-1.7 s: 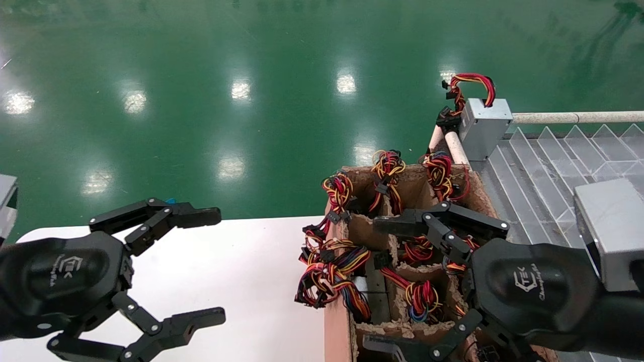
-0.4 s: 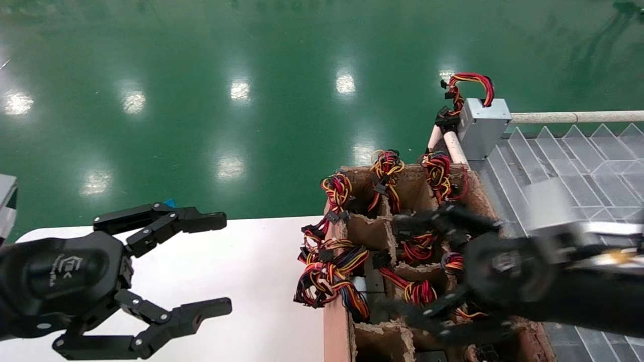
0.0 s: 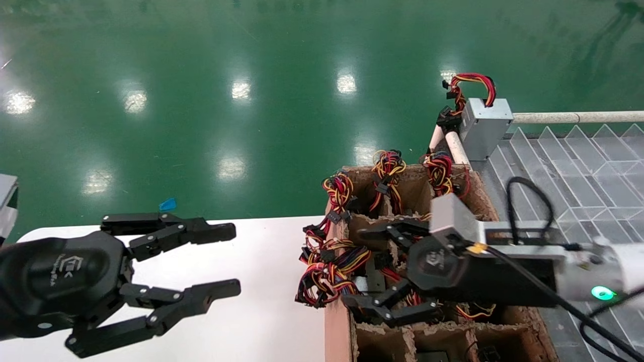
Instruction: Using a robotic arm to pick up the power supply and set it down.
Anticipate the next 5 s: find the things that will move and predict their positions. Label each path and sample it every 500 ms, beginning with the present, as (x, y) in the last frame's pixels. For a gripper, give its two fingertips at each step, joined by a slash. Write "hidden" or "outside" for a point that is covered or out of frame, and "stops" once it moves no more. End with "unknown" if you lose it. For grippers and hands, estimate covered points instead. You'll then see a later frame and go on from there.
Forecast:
gray power supply with cables: (374, 300) (374, 300) (374, 300) (374, 300) (374, 301) (376, 300) (379, 284) (382, 236) (392, 161) (460, 82) (560, 67)
robot's left gripper: (234, 289)/(230, 227) (239, 267)/(238, 244) (240, 258)/(239, 253) stops
robot's right gripper: (354, 301)/(364, 249) (338, 315)/(343, 268) (334, 319)/(336, 291) (341, 314)/(341, 304) (347, 310)/(347, 302) (366, 291)/(365, 283) (376, 217)/(373, 210) (376, 110)/(374, 102) outside outside outside

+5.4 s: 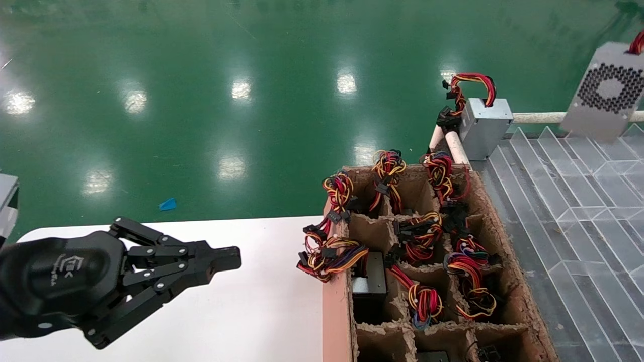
gray power supply with cables: (607, 93) (575, 117) (555, 120) (547, 103) (535, 112) (524, 119) (522, 127) stops
robot's right gripper: outside outside outside outside outside (561, 17)/(566, 13) (538, 42)/(542, 39) (533, 35)/(539, 30) (513, 24)/(531, 8) (447, 66)/(475, 41) (406, 109)/(435, 78)

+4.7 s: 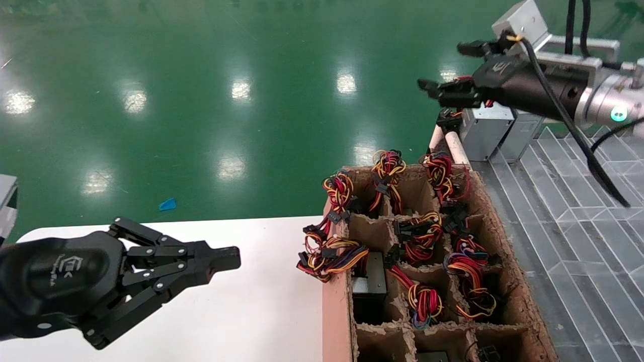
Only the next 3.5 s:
robot's left gripper: (240, 258)/(239, 253) (240, 260)/(239, 250) (238, 276)/(235, 237) (229, 299)/(225, 221) (222, 311)/(219, 215) stops
robot's right gripper: (427, 83)/(457, 55) (395, 130)/(422, 95) (380, 217)/(397, 162) (387, 361)/(386, 259) (386, 355)/(387, 255) (385, 344)/(387, 249) stops

